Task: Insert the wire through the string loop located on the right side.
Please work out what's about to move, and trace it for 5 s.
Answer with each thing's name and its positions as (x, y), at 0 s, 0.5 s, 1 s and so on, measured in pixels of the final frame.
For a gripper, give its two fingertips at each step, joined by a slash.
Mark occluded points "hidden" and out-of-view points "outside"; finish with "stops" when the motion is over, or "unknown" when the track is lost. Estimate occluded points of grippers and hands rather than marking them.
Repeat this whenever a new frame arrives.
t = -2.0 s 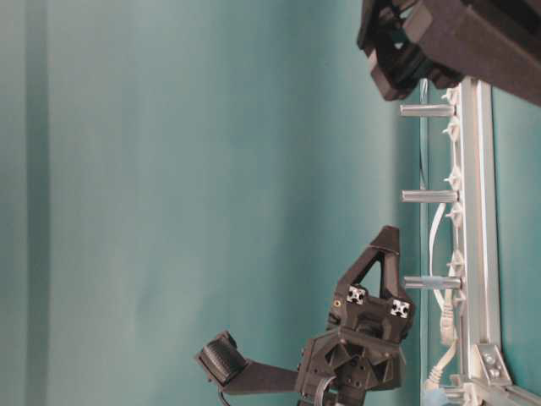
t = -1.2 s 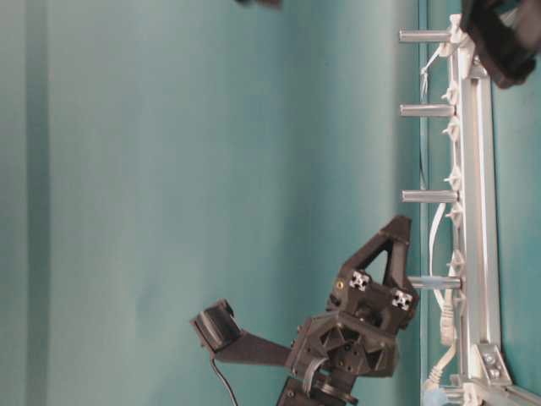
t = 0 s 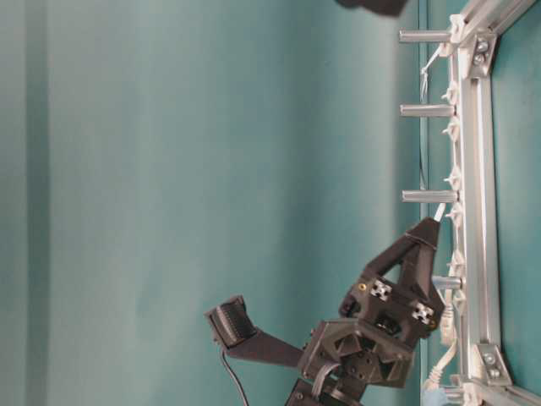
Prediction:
left gripper: (433, 219)/(430, 221) (440, 224)/(437, 226) (442, 226)/(440, 228) (442, 226)/(440, 227) (440, 222)/(437, 223) (429, 219)/(427, 221) (432, 236)/(429, 237) (438, 238)/(435, 240) (444, 238)/(442, 239) (437, 229)/(435, 231) (438, 229)/(435, 231)

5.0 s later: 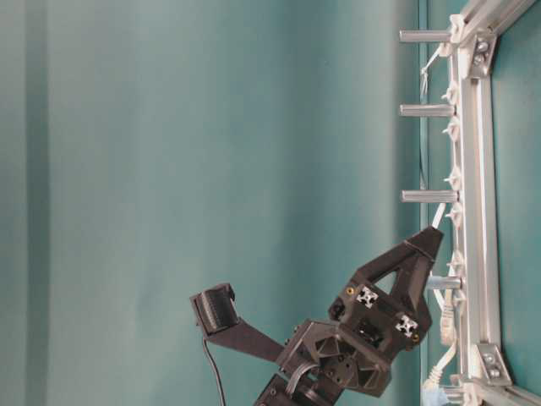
left gripper: (438, 229)/(435, 231) (438, 229)/(435, 231) (437, 229)/(434, 231) (437, 229)/(434, 231) (437, 229)/(434, 231) (437, 229)/(434, 231) (436, 228)/(434, 230) (441, 230)/(437, 232) (478, 242)/(460, 242) (522, 259)/(482, 252) outside

